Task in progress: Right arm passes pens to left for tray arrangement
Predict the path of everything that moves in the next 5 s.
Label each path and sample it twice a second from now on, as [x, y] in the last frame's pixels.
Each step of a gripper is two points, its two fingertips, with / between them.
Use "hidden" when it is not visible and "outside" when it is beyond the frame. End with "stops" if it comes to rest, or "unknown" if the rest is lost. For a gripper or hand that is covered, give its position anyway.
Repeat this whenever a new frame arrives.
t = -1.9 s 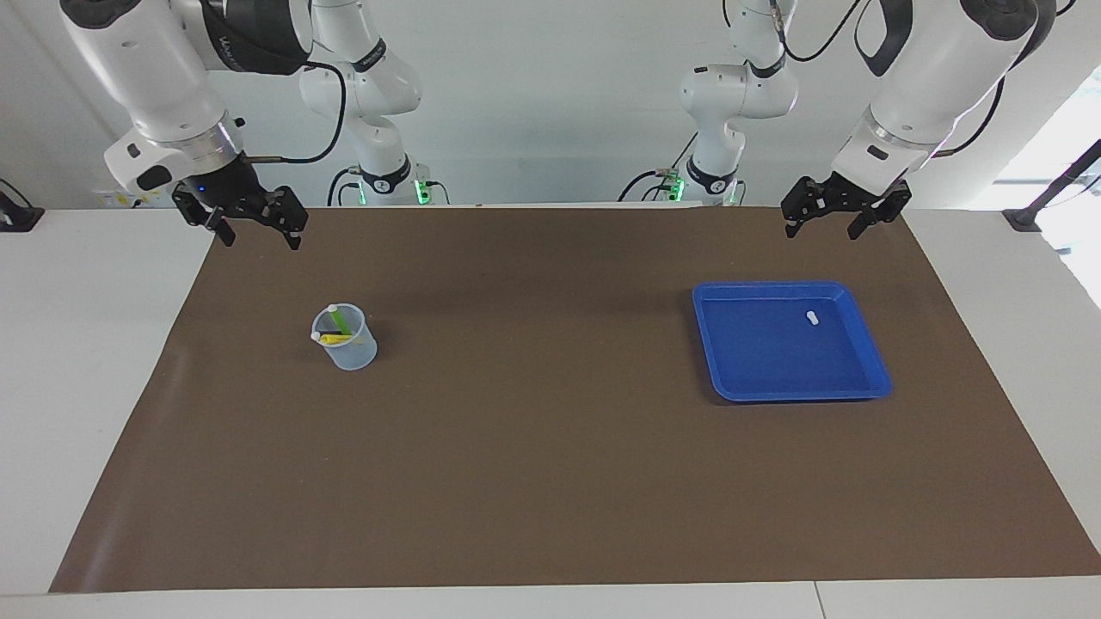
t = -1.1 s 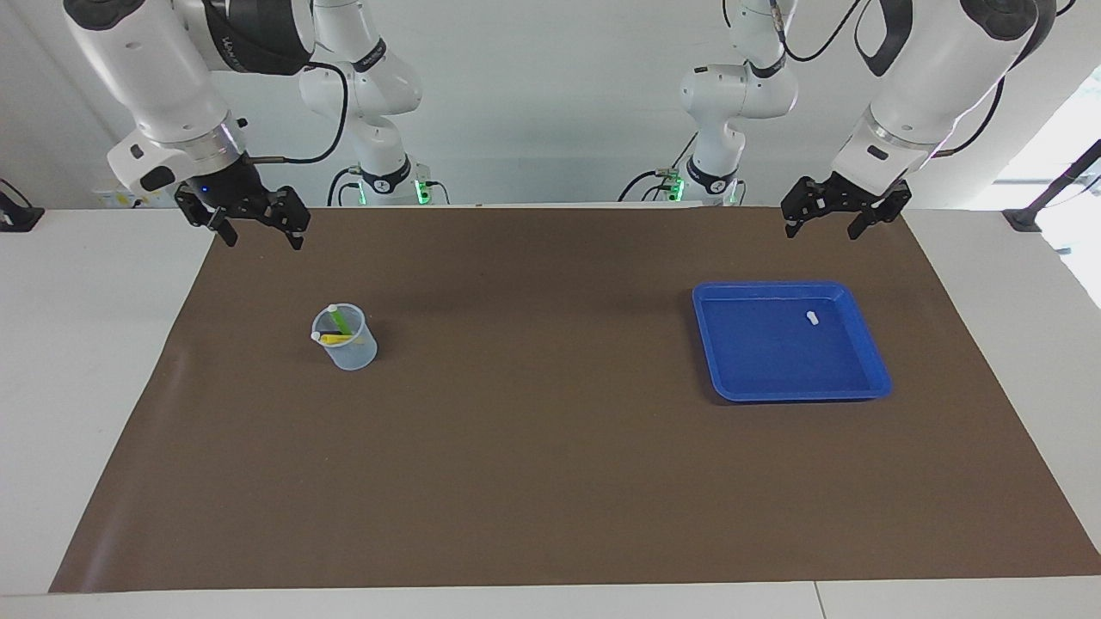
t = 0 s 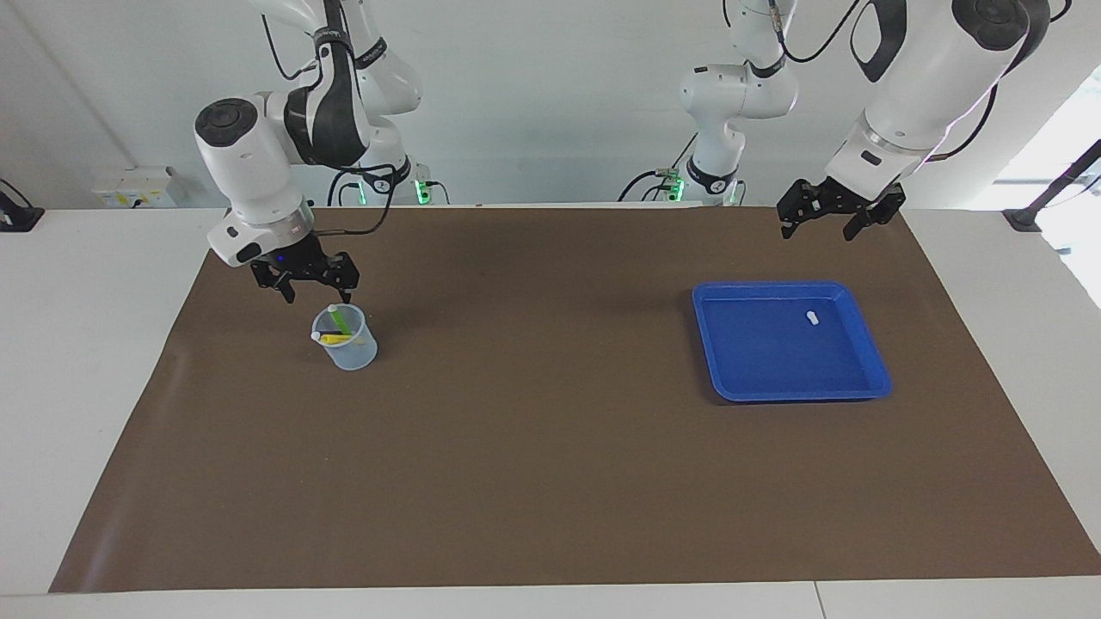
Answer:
green pen: [346, 332] [346, 332] [346, 332] [344, 331] [334, 315] [365, 276] [466, 255] [551, 232] [609, 207] [637, 190] [647, 181]
robot's left gripper: [788, 235]/[846, 235] [786, 233]/[844, 234] [786, 234]/[843, 234] [785, 234]/[843, 234] [785, 234]/[843, 234] [779, 232]/[835, 234] [751, 226]/[789, 219] [725, 225]/[736, 197] [692, 213]/[681, 179] [676, 212]/[655, 175] [671, 213]/[649, 179]
robot's right gripper: [295, 300]/[347, 300] [306, 310]/[351, 309] [317, 314]/[349, 314] [331, 316]/[340, 316] [314, 299]/[324, 299] [335, 253]/[344, 252] [446, 236]/[452, 236] [552, 204]/[557, 205] [599, 180]/[604, 181] [614, 170]/[620, 171] [624, 162]/[630, 164]

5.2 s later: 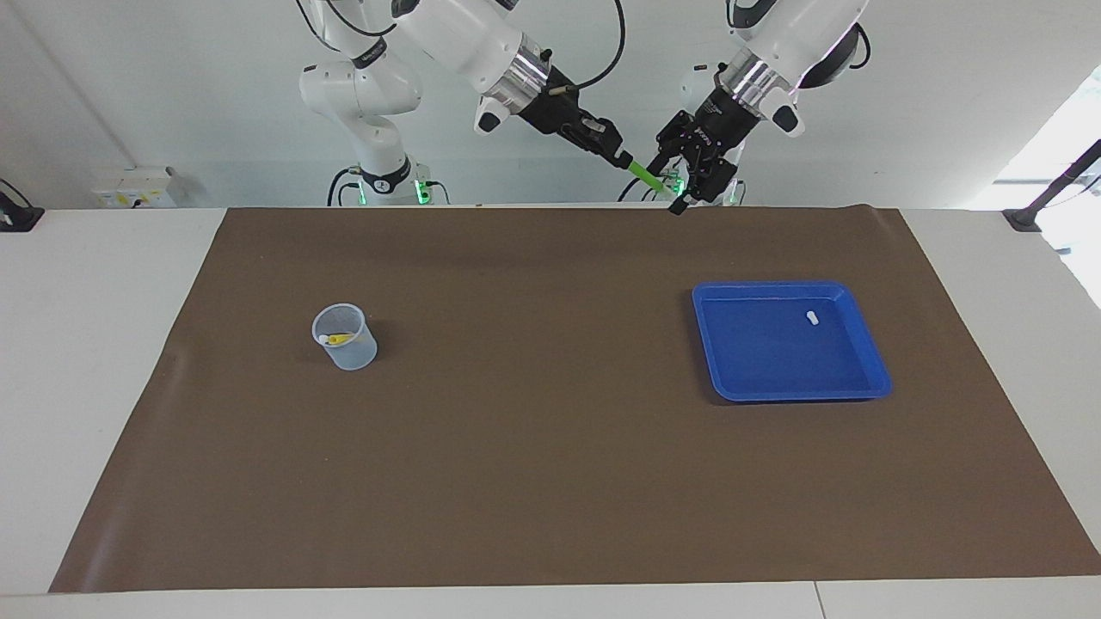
green pen: [649, 179] [649, 179] [647, 184] [644, 193] [670, 208] [716, 234] [747, 274] [763, 317] [745, 329] stops
robot's left gripper: [669, 213]/[649, 183] [659, 206]/[651, 193] [659, 202]/[654, 194] [665, 203]/[660, 196] [688, 211]/[683, 204] [740, 245]/[739, 240] [764, 286]/[768, 282] [765, 334]/[773, 332] [745, 341]/[754, 340] [741, 339]/[755, 338] [729, 341]/[770, 335]
robot's right gripper: [624, 162]/[630, 163] [626, 163]/[632, 164] [626, 164]/[632, 165] [612, 163]/[637, 167] [552, 195]/[592, 200] [426, 242]/[475, 249] [331, 294]/[379, 296] [312, 325]/[354, 329] [302, 324]/[334, 340] [292, 316]/[331, 341] [317, 313]/[340, 349]

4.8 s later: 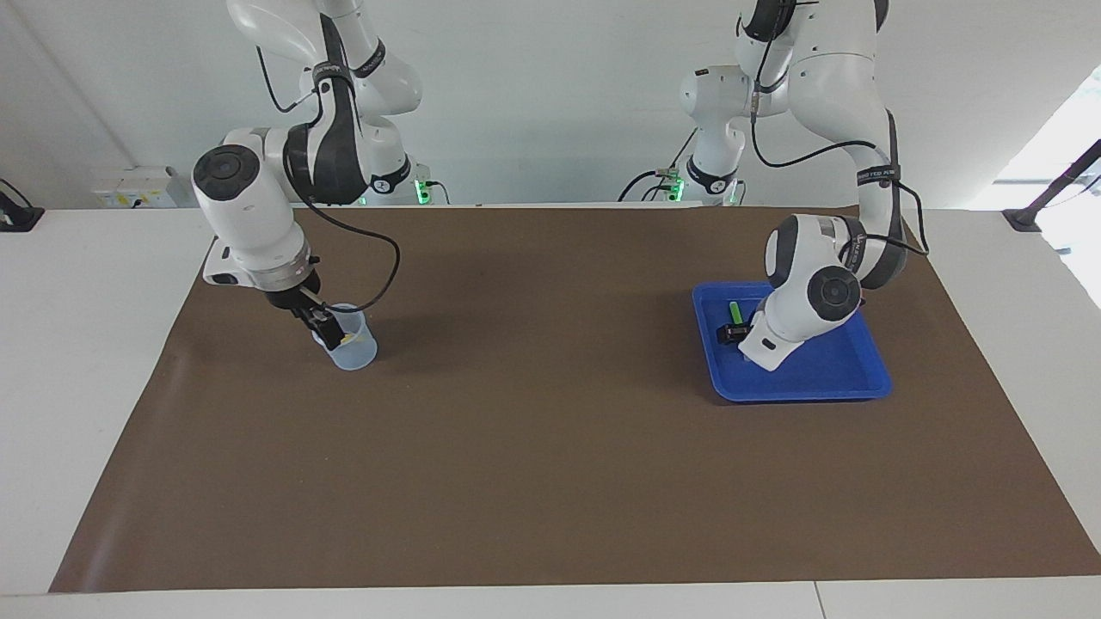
yellow pen: [342, 342] [342, 342] [342, 342] [342, 342] [342, 342] [342, 342] [342, 342] [345, 338] [347, 331] [347, 321] [378, 294]
robot's left gripper: [730, 341]/[768, 336] [735, 328]/[779, 321] [741, 286]/[784, 273] [739, 242]/[769, 222] [737, 216]/[755, 194] [731, 187]/[731, 168] [732, 195]/[718, 169] [728, 197]/[710, 168] stops
robot's right gripper: [303, 316]/[334, 346] [334, 313]/[343, 352] [343, 320]/[343, 355] [341, 319]/[340, 353] [335, 318]/[333, 352] [339, 321]/[338, 348] [338, 320]/[336, 347] [336, 327]/[335, 337] [337, 323]/[337, 331] [328, 299]/[329, 308] [328, 272]/[330, 280]

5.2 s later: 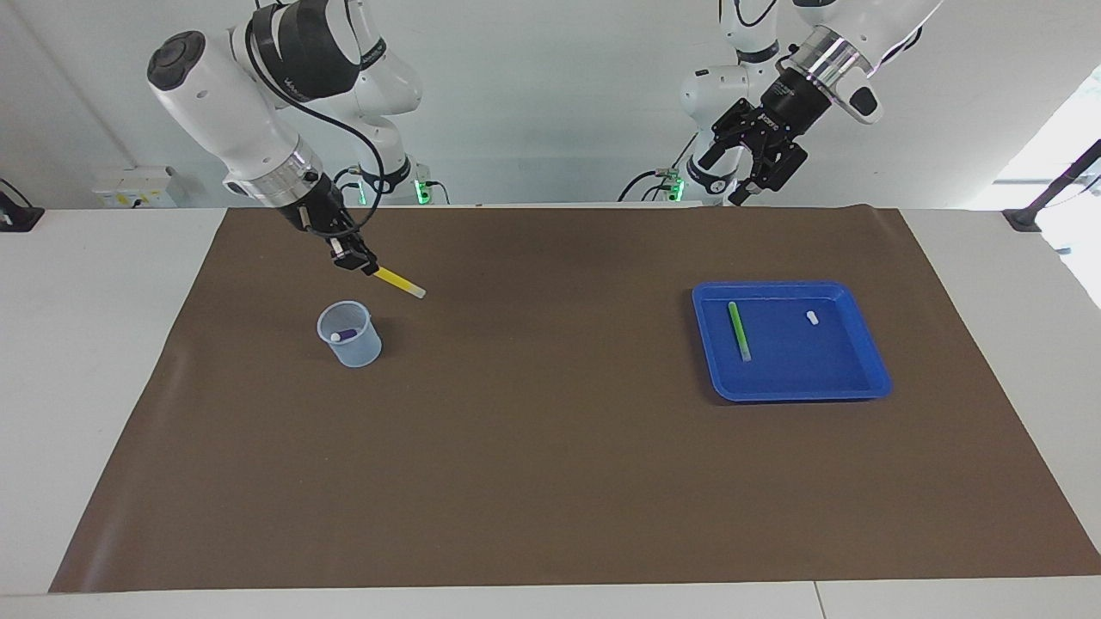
yellow pen: [396, 280] [524, 263] [596, 237] [622, 224] [630, 220] [634, 218] [635, 217] [635, 215] [641, 217] [698, 240] [753, 267]
robot's left gripper: [732, 203]/[703, 169] [686, 206]/[660, 169] [644, 204]/[622, 169] [647, 220]/[624, 187] [646, 237]/[623, 203] [639, 235]/[623, 212] [638, 233]/[623, 212] [635, 228]/[631, 221] [639, 229]/[635, 222] [704, 253]/[703, 247] [776, 286]/[779, 282]
robot's right gripper: [371, 264]/[373, 272] [502, 246]/[503, 253] [579, 215]/[579, 223] [597, 205]/[598, 212] [603, 203]/[603, 210] [605, 202]/[606, 210] [605, 202]/[606, 210] [607, 201]/[608, 209] [599, 193]/[601, 219] [513, 216]/[530, 246] [375, 243]/[418, 260]

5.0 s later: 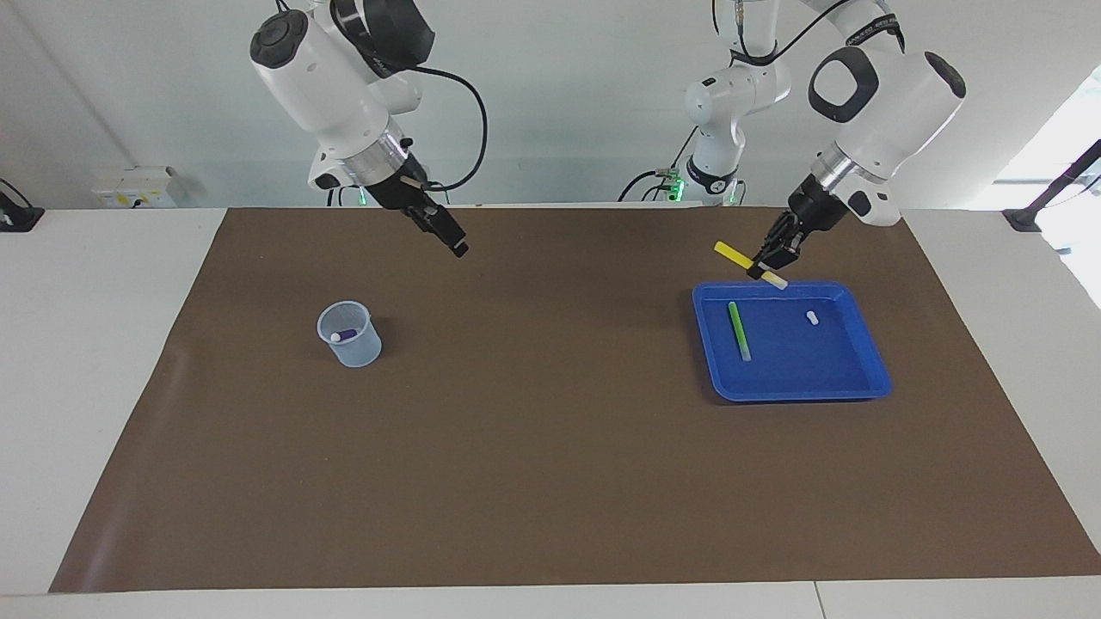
yellow pen: [750, 265] [788, 304] [786, 328] stops
purple pen: [349, 335] [349, 335] [349, 335] [349, 335] [349, 335] [349, 335] [347, 329] [340, 312] [340, 287] [411, 260] [529, 237]
robot's left gripper: [774, 285]/[776, 281] [791, 315]/[798, 312] [786, 336]/[794, 335] [779, 338]/[798, 335] [779, 332]/[820, 326] [787, 309]/[830, 298] [762, 268]/[797, 250] [723, 239]/[751, 217] [716, 224]/[725, 195] [712, 213]/[697, 183] [680, 203]/[657, 172]
robot's right gripper: [382, 241]/[423, 259] [287, 280]/[340, 288] [296, 315]/[347, 319] [299, 334]/[349, 333] [309, 336]/[355, 334] [314, 340]/[354, 338] [331, 341]/[341, 341] [328, 333]/[338, 333] [312, 273]/[322, 273] [388, 265]/[396, 266] [516, 228]/[521, 231]

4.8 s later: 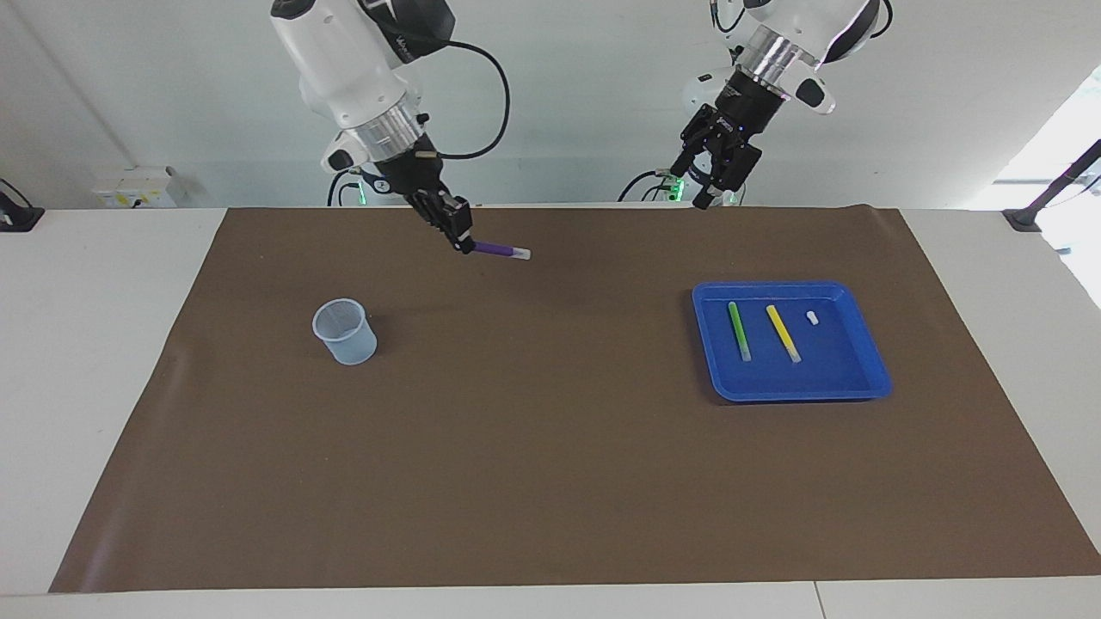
purple pen: [497, 249] [566, 222] [610, 205] [629, 189] [637, 183] [638, 182] [640, 182] [645, 183] [649, 184] [690, 197] [754, 231]
robot's left gripper: [696, 208]/[675, 178] [660, 200]/[636, 168] [637, 196]/[613, 166] [632, 209]/[609, 177] [636, 211]/[613, 180] [642, 205]/[619, 173] [644, 202]/[625, 178] [639, 197]/[635, 191] [646, 199]/[642, 193] [686, 213]/[683, 207] [745, 241]/[747, 236]
robot's right gripper: [462, 248]/[468, 251] [555, 210]/[560, 214] [584, 202]/[589, 206] [602, 187]/[607, 191] [611, 184]/[616, 187] [613, 184]/[618, 187] [613, 184]/[618, 187] [614, 183]/[620, 187] [615, 184]/[624, 189] [574, 191]/[610, 204] [441, 242]/[488, 253]

